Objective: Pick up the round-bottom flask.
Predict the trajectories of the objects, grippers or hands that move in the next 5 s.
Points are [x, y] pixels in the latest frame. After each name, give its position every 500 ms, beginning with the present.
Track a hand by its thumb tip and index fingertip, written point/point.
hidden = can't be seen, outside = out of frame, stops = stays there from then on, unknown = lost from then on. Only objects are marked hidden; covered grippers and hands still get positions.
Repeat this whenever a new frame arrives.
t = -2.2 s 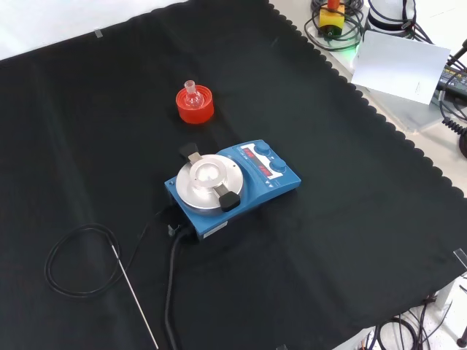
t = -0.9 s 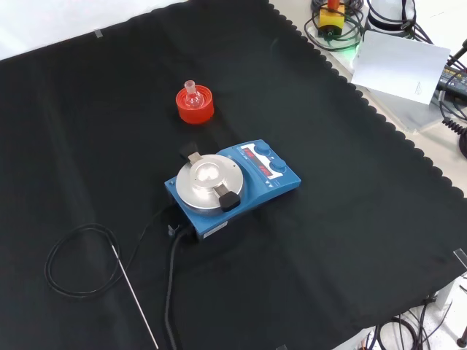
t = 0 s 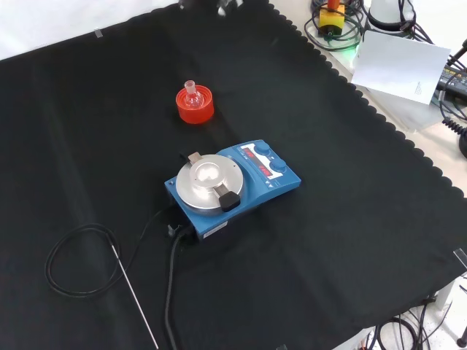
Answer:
white five-fingered robot hand: [221, 14]/[182, 7] [199, 48]/[161, 39] [196, 57]/[159, 47] [200, 67]/[164, 59] [204, 77]/[168, 70] [207, 86]/[172, 81] [205, 89]/[171, 84] [201, 89]/[171, 85] [199, 91]/[172, 89] [196, 92]/[176, 90] [196, 90]/[179, 87]

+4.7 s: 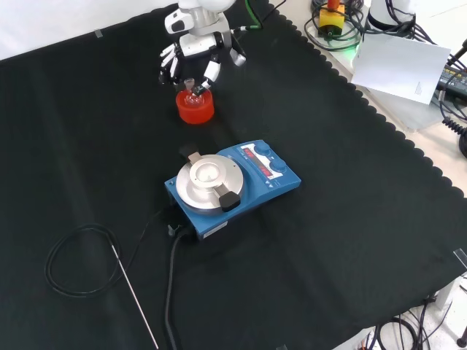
glass round-bottom flask: [193, 94] [195, 93] [195, 94] [196, 94] [196, 94] [196, 94] [196, 94] [196, 94] [194, 96] [196, 94] [196, 84]
white five-fingered robot hand: [195, 93]/[179, 90] [196, 89]/[180, 86] [203, 84]/[179, 81] [208, 81]/[184, 76] [211, 84]/[185, 79] [207, 86]/[181, 83] [207, 86]/[180, 83] [207, 85]/[181, 84] [205, 86]/[185, 85] [207, 84]/[187, 83] [205, 75]/[184, 72]

